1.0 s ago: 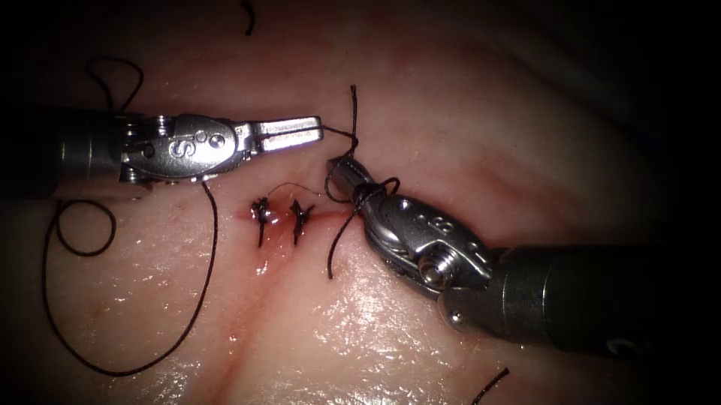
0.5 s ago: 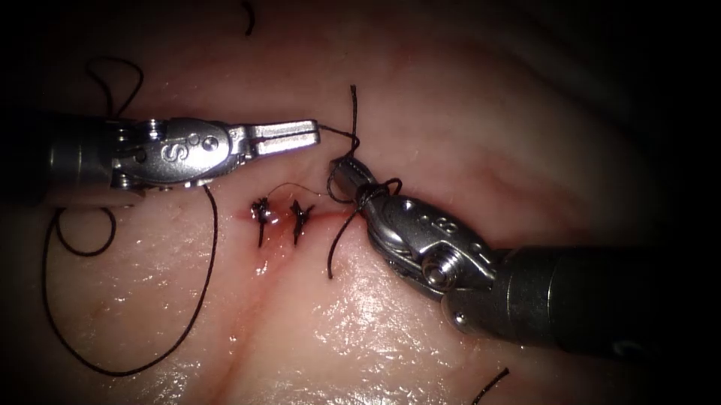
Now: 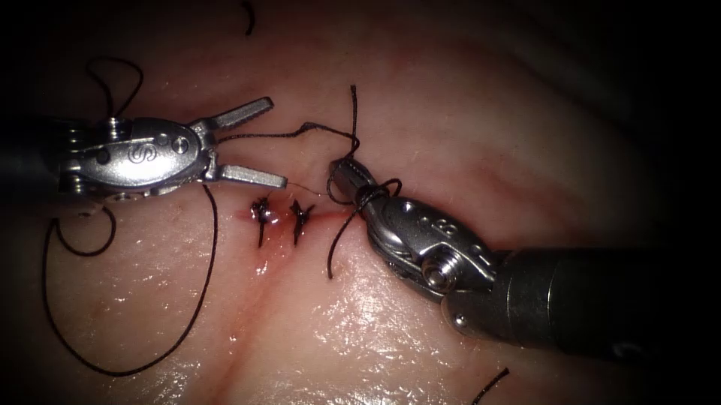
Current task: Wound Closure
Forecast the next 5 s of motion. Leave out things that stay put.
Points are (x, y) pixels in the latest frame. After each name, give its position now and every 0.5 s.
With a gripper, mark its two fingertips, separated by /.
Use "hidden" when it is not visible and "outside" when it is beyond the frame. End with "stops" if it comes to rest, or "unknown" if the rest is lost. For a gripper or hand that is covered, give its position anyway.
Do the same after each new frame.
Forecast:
black suture thread: (201, 218) (201, 218) (201, 218) (201, 218) (199, 219) (194, 224) (186, 225) (176, 226) (171, 228) (173, 228) (179, 227)
left gripper: (272, 102)/(286, 182) (263, 71)/(287, 191) (281, 79)/(297, 183) (292, 86)/(304, 165) (297, 129)/(298, 141) (245, 166)/(247, 180) (201, 182)/(203, 196) (171, 185)/(173, 201) (161, 202)/(163, 217) (177, 196)/(180, 212) (219, 187)/(222, 203)
right gripper: (335, 166)/(345, 160) (336, 168)/(346, 161) (336, 169)/(346, 162) (336, 170)/(346, 163) (335, 170)/(346, 163) (334, 168)/(344, 161) (322, 157)/(331, 149) (290, 152)/(298, 142) (266, 154)/(282, 136) (260, 170)/(306, 121) (295, 155)/(347, 118)

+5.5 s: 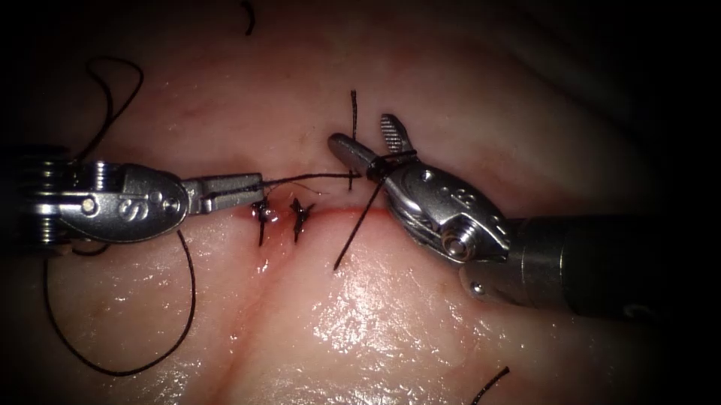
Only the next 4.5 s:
black suture thread: (186, 225) (185, 219) (182, 218) (181, 212) (195, 197) (214, 180) (233, 163) (237, 155) (240, 159) (245, 162)
left gripper: (261, 178)/(264, 194) (266, 165)/(267, 180) (264, 162)/(265, 175) (263, 150)/(265, 163) outside outside outside outside outside outside
right gripper: (331, 139)/(388, 116) (328, 127)/(381, 108) (321, 124)/(357, 110) (329, 116)/(344, 109) (325, 148)/(336, 142) (319, 190)/(330, 184) (313, 231)/(323, 226) (308, 259)/(320, 254) (308, 299)/(320, 292) (306, 319)/(319, 313)

